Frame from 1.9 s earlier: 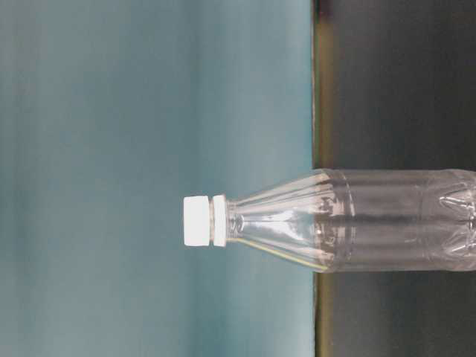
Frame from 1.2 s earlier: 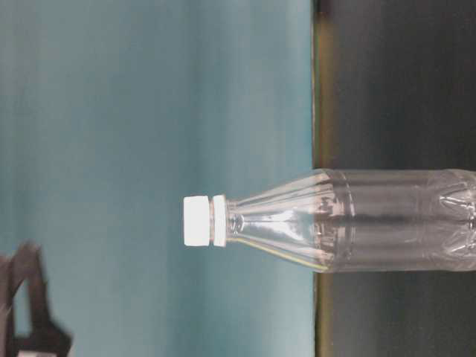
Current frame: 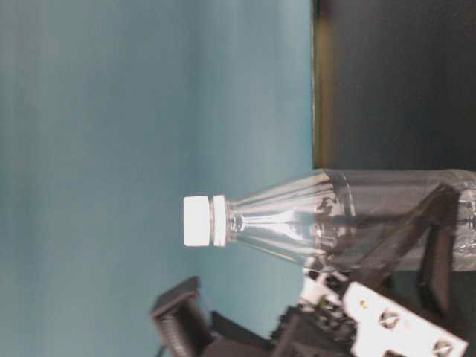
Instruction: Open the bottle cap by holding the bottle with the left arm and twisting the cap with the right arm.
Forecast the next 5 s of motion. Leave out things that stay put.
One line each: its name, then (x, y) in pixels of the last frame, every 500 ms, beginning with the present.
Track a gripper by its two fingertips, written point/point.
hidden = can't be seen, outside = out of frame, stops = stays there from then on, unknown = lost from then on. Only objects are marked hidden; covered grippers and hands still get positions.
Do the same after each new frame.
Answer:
left gripper: outside outside outside outside outside (204, 191)/(189, 248) (205, 203)/(193, 236) (199, 221)/(192, 221) (197, 236)/(192, 213) (198, 239)/(196, 208) (194, 245)/(195, 205)
right gripper: (449, 187)/(398, 210) (465, 180)/(402, 207) (465, 180)/(403, 205) (465, 180)/(404, 205) (465, 180)/(405, 205) (466, 180)/(405, 205) (466, 179)/(405, 205) (467, 180)/(406, 205) (471, 182)/(408, 207) stops

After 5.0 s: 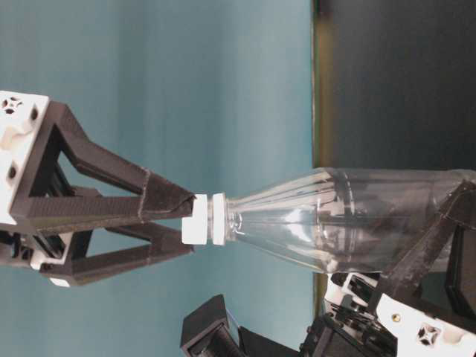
left gripper: (193, 245)/(195, 205) (106, 216)/(106, 223) (142, 191)/(124, 253) (189, 187)/(174, 257) (203, 197)/(194, 241) (200, 215)/(197, 221) (197, 228)/(199, 210) (196, 233)/(201, 207) (189, 217)/(191, 196) (176, 190)/(173, 177) (143, 173)/(122, 215)

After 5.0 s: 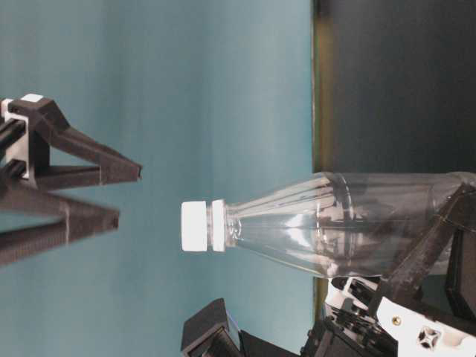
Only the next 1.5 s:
left gripper: (141, 173)/(118, 219) (165, 194)/(142, 267) (201, 202)/(190, 244) (199, 215)/(192, 228)

